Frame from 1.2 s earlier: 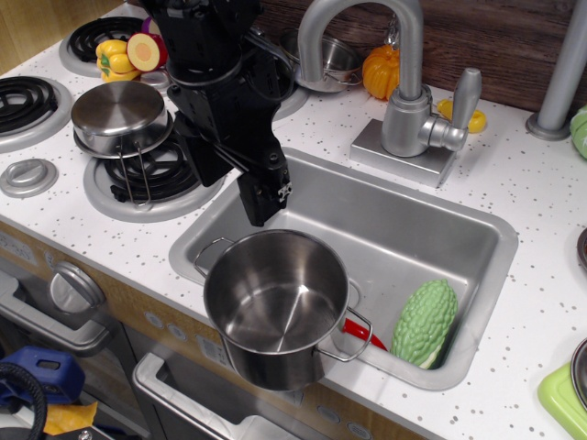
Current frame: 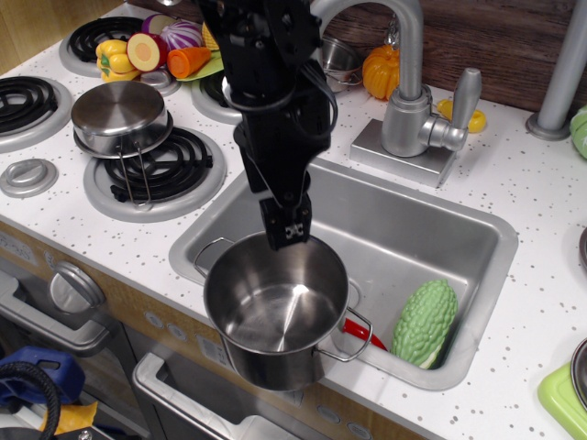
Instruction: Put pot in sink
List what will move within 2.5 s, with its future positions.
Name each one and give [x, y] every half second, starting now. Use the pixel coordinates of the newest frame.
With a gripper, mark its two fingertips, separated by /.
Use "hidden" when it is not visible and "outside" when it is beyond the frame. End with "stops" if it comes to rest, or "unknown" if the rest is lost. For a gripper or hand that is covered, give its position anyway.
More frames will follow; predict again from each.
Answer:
steel pot with two handles: [277, 309] [277, 309] [277, 309] [289, 278] [300, 236] [311, 222]
black gripper: [289, 247]/[259, 192] [281, 277]/[251, 223] [276, 283]/[268, 268] [286, 247]/[279, 235] [297, 214]/[292, 204] [307, 205]/[302, 196]

